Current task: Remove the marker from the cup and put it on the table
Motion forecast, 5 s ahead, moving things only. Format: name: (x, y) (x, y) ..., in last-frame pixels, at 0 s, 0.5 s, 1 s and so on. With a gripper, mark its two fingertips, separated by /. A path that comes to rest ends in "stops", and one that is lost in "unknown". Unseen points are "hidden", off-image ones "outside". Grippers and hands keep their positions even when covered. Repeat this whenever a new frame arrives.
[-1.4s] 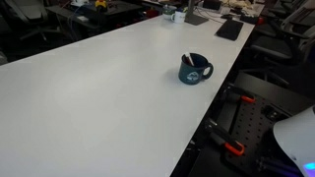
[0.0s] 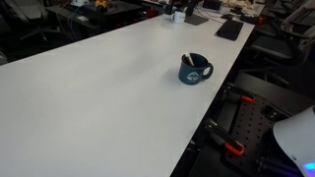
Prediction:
gripper: (187, 15)/(169, 14) (195, 25)/(177, 25) (195, 26)/(178, 26) (199, 36)/(183, 40) (194, 41)/(178, 45) (195, 55)/(180, 57) (199, 59)/(184, 61) (202, 59)/(189, 62) (203, 58)/(190, 62) (202, 56)/(189, 60) (201, 54)/(189, 58)

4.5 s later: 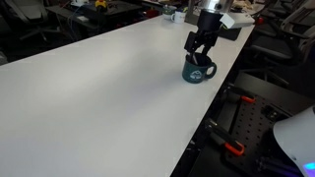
white marker with orange cap: (197, 64) (197, 64) (197, 64) (198, 64) (199, 65) (199, 65) (199, 63) (198, 57) (195, 45) (183, 38) (158, 49)
gripper: (202, 56)/(189, 60) (201, 55)/(189, 58) (199, 56)/(190, 58) (199, 58)/(191, 61) (199, 62)/(193, 64) (197, 63)/(195, 64) (198, 62)/(195, 63) (200, 56)/(198, 57) (202, 38)/(199, 39) (182, 28)/(179, 29) (153, 44)/(150, 45)

